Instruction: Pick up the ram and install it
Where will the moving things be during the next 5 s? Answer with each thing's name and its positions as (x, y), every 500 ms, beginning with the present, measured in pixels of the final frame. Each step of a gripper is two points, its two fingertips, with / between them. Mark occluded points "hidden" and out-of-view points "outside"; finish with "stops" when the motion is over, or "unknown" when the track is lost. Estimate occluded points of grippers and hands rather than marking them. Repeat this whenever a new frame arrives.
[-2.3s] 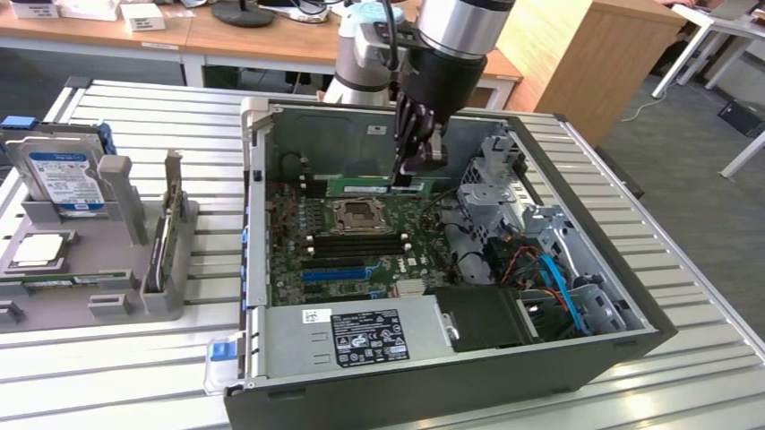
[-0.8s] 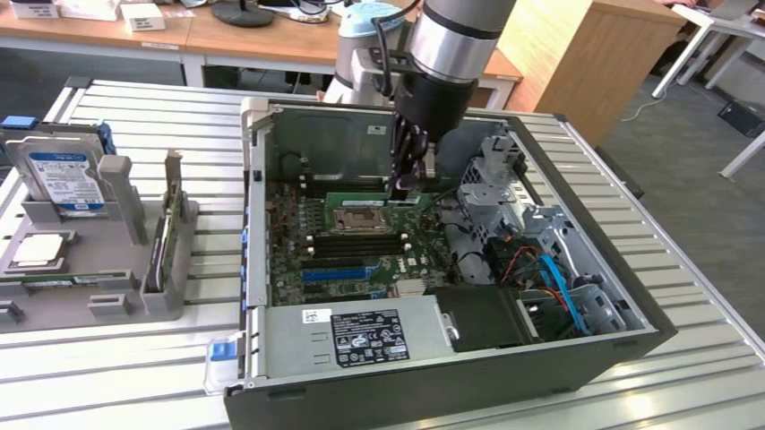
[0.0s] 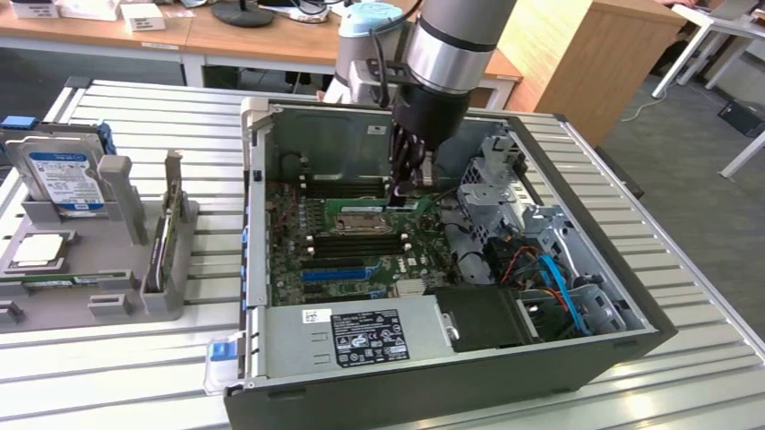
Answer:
green RAM stick: (374, 207) (374, 210) (373, 213) (373, 217) (373, 218) (372, 215) (372, 216) (371, 217) stops
black robot gripper: (396, 205)/(396, 199) (395, 209)/(395, 203) (394, 212)/(394, 206) (394, 215)/(394, 209) (393, 216)/(393, 210) (391, 213)/(391, 207) (390, 213)/(390, 207) (389, 215)/(389, 209) (388, 218)/(388, 212) stops

